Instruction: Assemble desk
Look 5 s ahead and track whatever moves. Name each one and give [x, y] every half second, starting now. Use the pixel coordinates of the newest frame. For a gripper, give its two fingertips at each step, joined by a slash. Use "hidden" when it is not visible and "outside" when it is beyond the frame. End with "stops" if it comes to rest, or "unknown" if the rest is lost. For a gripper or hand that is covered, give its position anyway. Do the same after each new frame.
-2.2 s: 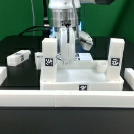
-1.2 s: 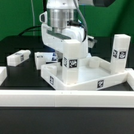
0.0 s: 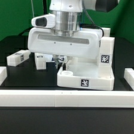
white desk top with legs: [88, 71] [90, 70] [86, 69] [80, 68] [78, 69] [83, 70] [78, 70] [87, 73] [91, 76] [93, 77] [93, 78]
white desk leg: [40, 61] [40, 61] [40, 61] [39, 61] [38, 61] stops
gripper: [61, 69]/[63, 69] [66, 71]/[69, 71] [66, 72]/[68, 71] [70, 72]/[72, 72] [72, 72]/[73, 72] [86, 75]/[86, 74] [86, 75]/[86, 75] [100, 79]/[99, 78] [107, 83]/[107, 83] [108, 84]/[107, 83] [108, 69]/[104, 64]

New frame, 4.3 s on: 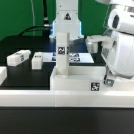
gripper: [108, 84]/[108, 83] [109, 79]/[106, 74] [92, 52]/[91, 48] [86, 51]/[87, 48] [70, 51]/[84, 50] [64, 51]/[88, 53] [29, 48]/[57, 48] [24, 49]/[53, 48] [14, 51]/[40, 50] [10, 52]/[35, 50] [10, 54]/[32, 52]

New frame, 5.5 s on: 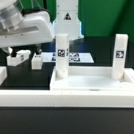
white desk leg: [37, 61] [37, 61] [37, 61] [37, 61] [37, 61] [37, 61] [37, 61] [37, 61] [37, 61] [31, 58] [24, 55]
gripper: [15, 56]/[36, 53] [18, 57]/[37, 56] [20, 57]/[38, 56] [20, 58]/[38, 58] [23, 58]/[41, 59] [23, 59]/[42, 60] [25, 60]/[43, 61] [27, 63]/[42, 64] [30, 63]/[38, 64] [23, 57]/[32, 57] [20, 55]/[29, 54]

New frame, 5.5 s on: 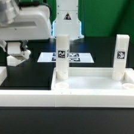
white desk leg: [17, 52] [12, 52] [9, 53] [22, 50] [49, 47] [82, 47] [107, 48] [121, 52] [126, 55] [129, 55] [132, 54]
gripper: [10, 50]/[21, 50] [2, 50]/[13, 50] outside/[11, 45] [20, 37]/[33, 37] [29, 35]/[43, 35] [91, 32]/[106, 31] [96, 33]/[111, 32] [117, 35]/[131, 35] [120, 38]/[133, 38] [125, 40]/outside [133, 35]/outside

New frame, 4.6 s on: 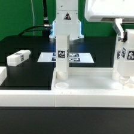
white desk leg: [129, 55] [133, 54] [133, 55] [133, 59] [132, 62] [132, 64] stops
gripper: [126, 39]/outside [133, 35]/outside outside [133, 41]/outside [132, 45]/outside [132, 49]/outside [129, 49]/outside [125, 39]/outside [125, 40]/outside [122, 45]/outside [122, 46]/outside

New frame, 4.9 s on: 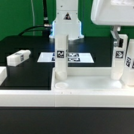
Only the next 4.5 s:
gripper: [121, 46]/outside [129, 49]/outside [128, 48]/outside [126, 48]/outside [126, 49]/outside [124, 49]/outside [122, 48]/outside [123, 49]/outside [124, 50]/outside [130, 50]/outside

